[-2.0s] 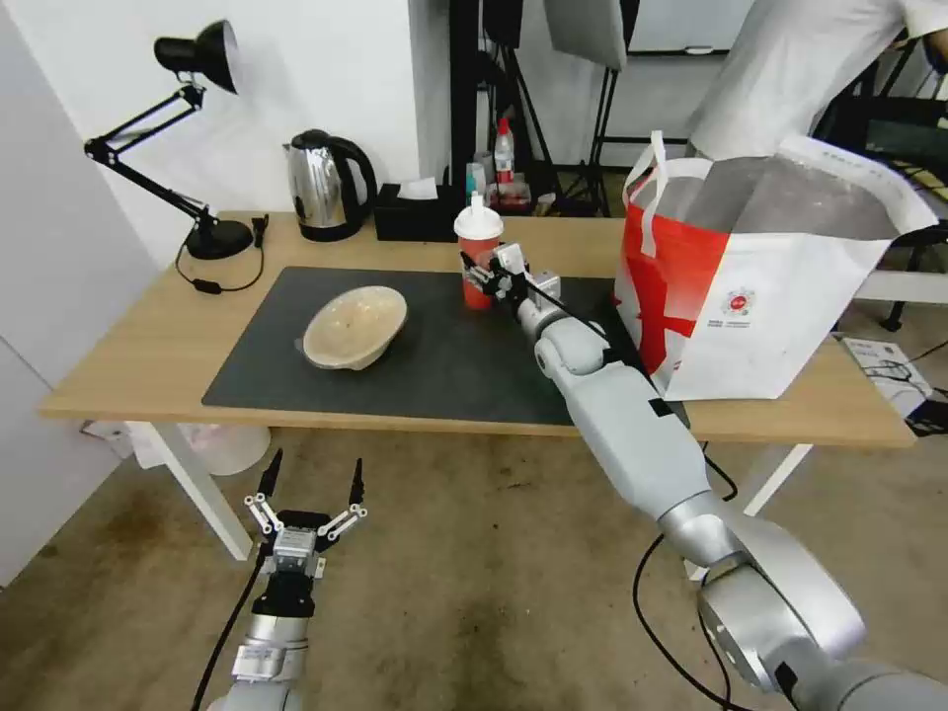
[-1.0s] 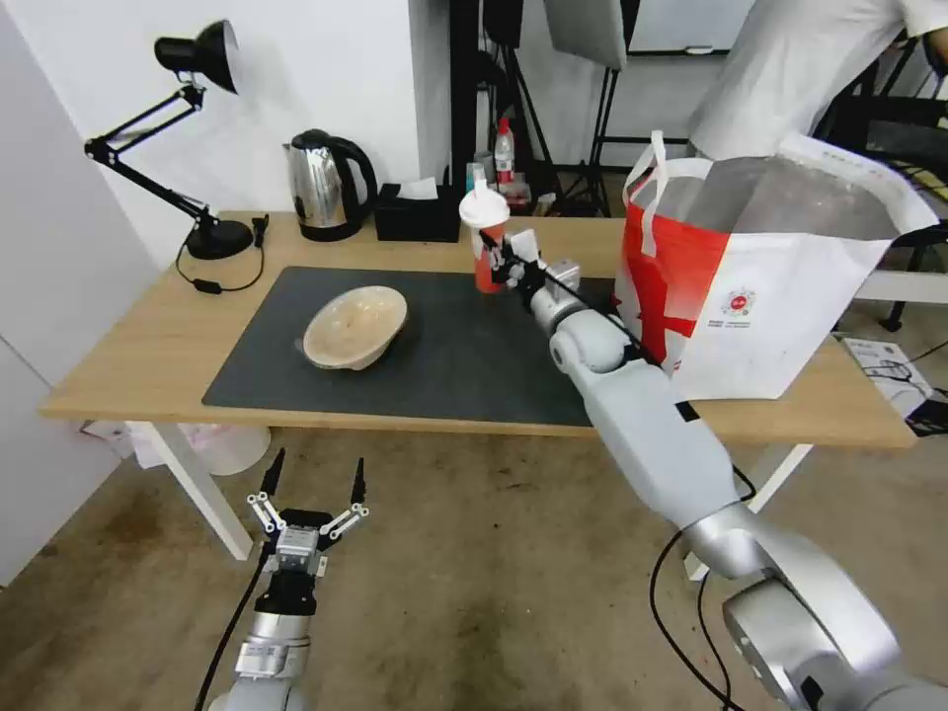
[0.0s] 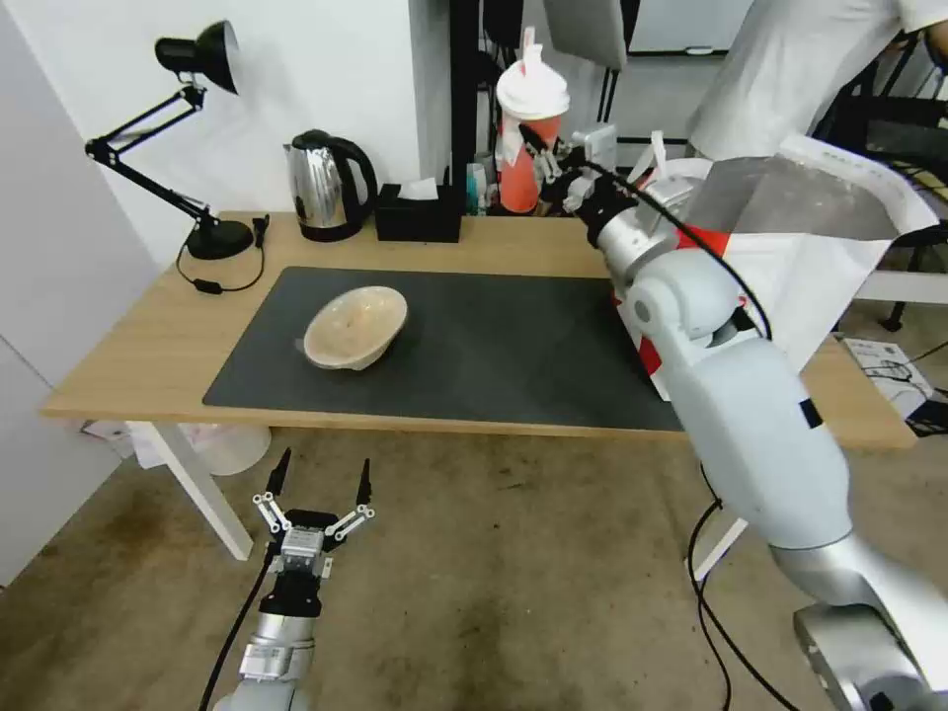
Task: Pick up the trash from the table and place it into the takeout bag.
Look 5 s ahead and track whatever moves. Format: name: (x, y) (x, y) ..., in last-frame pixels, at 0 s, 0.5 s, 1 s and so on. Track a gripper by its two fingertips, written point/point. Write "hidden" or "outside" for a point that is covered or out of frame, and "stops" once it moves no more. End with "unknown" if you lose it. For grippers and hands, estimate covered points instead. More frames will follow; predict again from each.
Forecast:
red drink cup with white lid: (529, 126) (616, 58) (677, 73) (742, 77) (776, 86) (771, 118) (766, 151) (755, 168) (745, 185) (727, 224) hidden
robot's right gripper: (529, 123)/(526, 124) (602, 55)/(598, 56) (670, 68)/(665, 69) (740, 73)/(736, 75) (775, 83)/(770, 85) (768, 125)/(763, 127) (761, 146)/(757, 148) (743, 166)/(738, 167) (746, 175)/(729, 181) (781, 194)/(722, 219) (802, 181)/(725, 216)

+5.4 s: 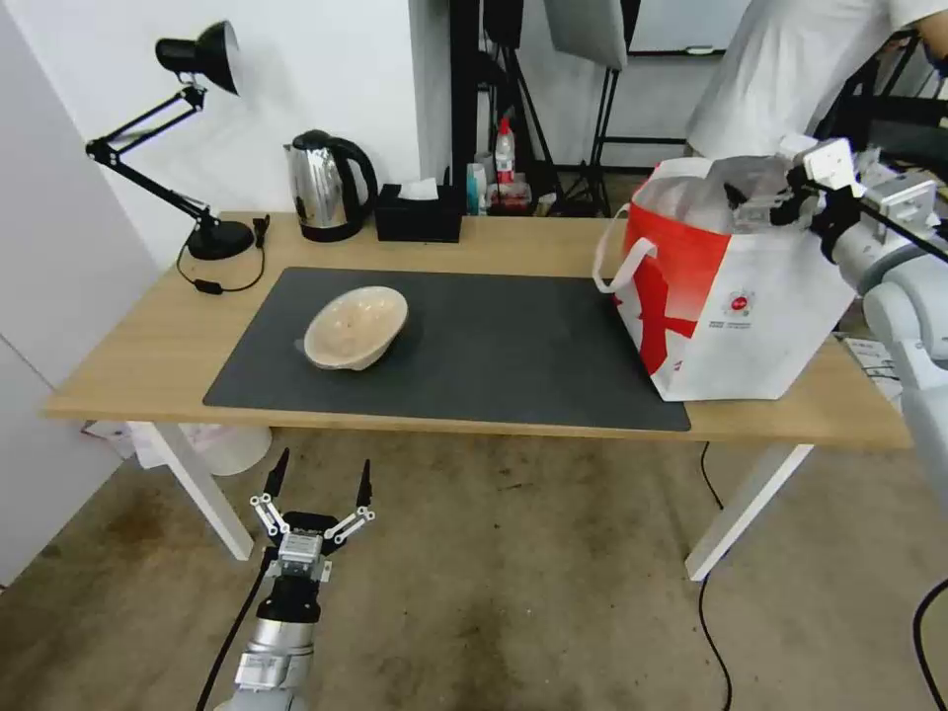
robot's left gripper: (290, 452)/(367, 463) (291, 449)/(368, 460) (297, 448)/(373, 460) (300, 444)/(375, 455) (304, 439)/(379, 449) (302, 435)/(376, 445) (299, 425)/(375, 436) (293, 417)/(370, 427) (288, 413)/(366, 423) (287, 404)/(366, 414) (279, 357)/(356, 371)
robot's right gripper: (811, 146)/(728, 183) (828, 71)/(716, 119) (782, 207)/(671, 234) (715, 294)/(619, 307) (680, 350)/(593, 362) (664, 391)/(582, 404) (669, 409)/(588, 420) stops

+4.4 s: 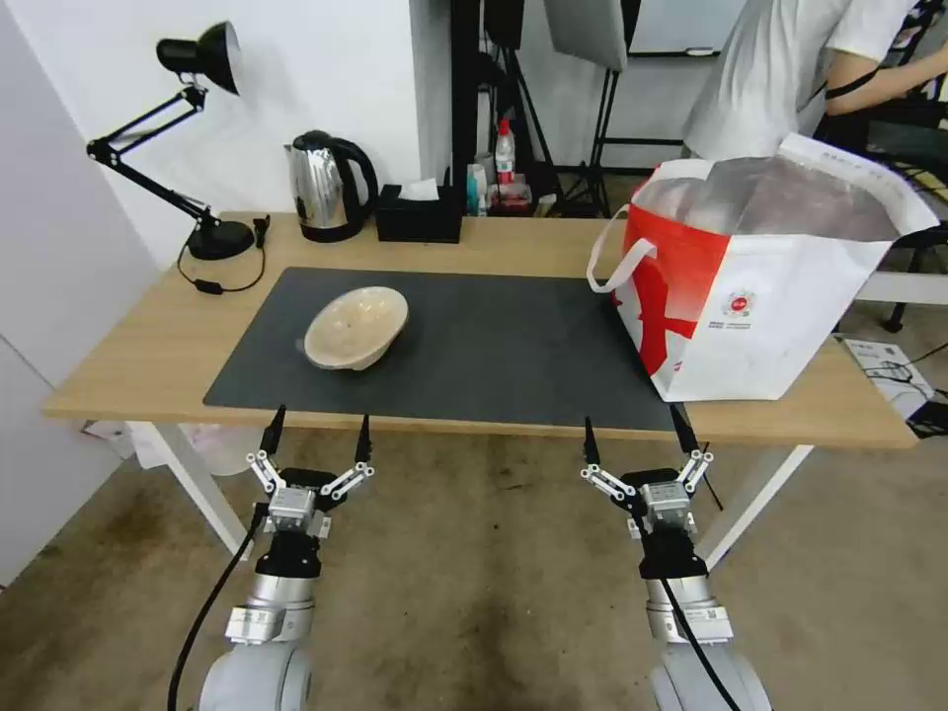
beige disposable bowl: (354, 327) (354, 327) (354, 327) (354, 327) (354, 327) (354, 327) (354, 326) (354, 326) (354, 326) (348, 316) (330, 315)
robot's left gripper: (286, 410)/(365, 419) (279, 368)/(357, 380) (287, 348)/(361, 365) (298, 336)/(366, 357) (309, 334)/(371, 360) (318, 325)/(379, 352) (320, 328)/(376, 357) (321, 327)/(377, 356) (325, 327)/(378, 357) (335, 328)/(370, 349) (349, 335)/(357, 340)

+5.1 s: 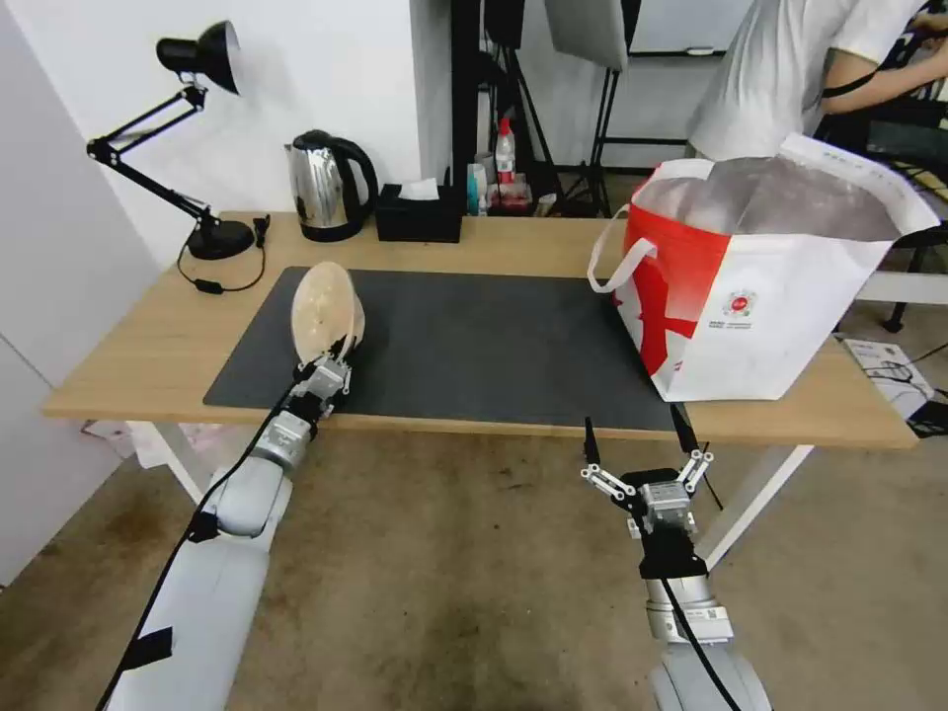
beige disposable bowl: (326, 315) (333, 295) (356, 256) (395, 200) (452, 168) (545, 153) (638, 137) (687, 134) (706, 140) (721, 145) (721, 146)
robot's left gripper: (351, 337)/(354, 339) (347, 337)/(349, 338) (365, 291)/(367, 292) (418, 229)/(420, 230) (457, 194)/(458, 196) (567, 164)/(568, 166) (662, 161)/(662, 163) (690, 187)/(691, 189) (702, 188)/(703, 190) (723, 186)/(723, 188) (718, 187)/(718, 189)

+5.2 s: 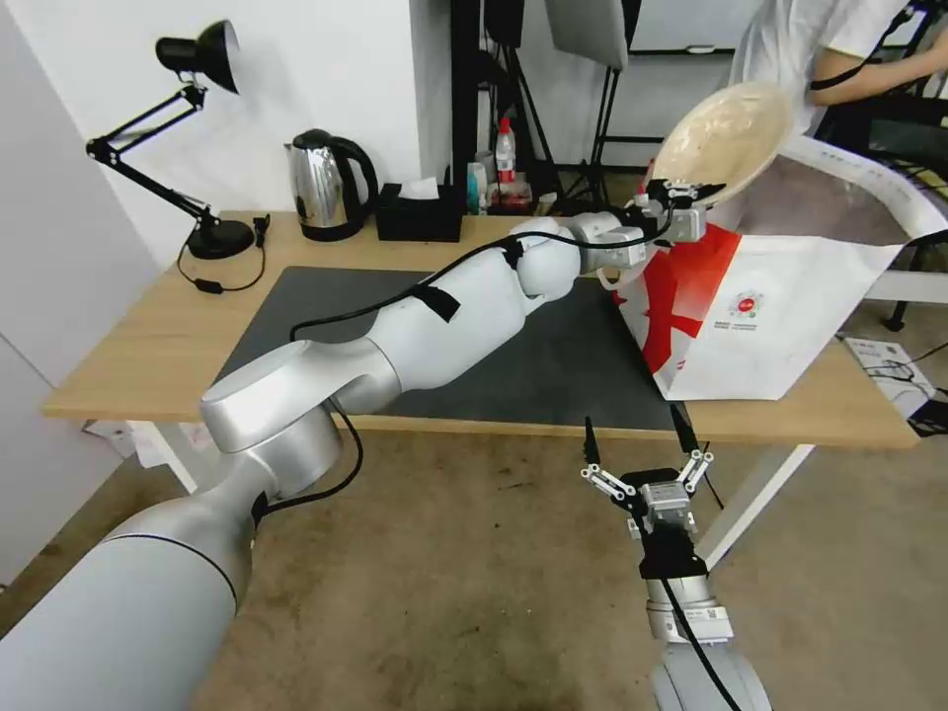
beige disposable bowl: (721, 147) (720, 187) hidden hidden hidden hidden hidden hidden hidden hidden hidden
robot's left gripper: (720, 188)/(720, 190) (720, 184)/(722, 226) (716, 169)/(717, 242) (709, 126)/(720, 205) outside/(661, 39) outside/(486, 32) (295, 120)/(381, 146) (250, 259)/(337, 268) (282, 327)/(366, 336) (303, 376)/(384, 386) (314, 390)/(393, 402)

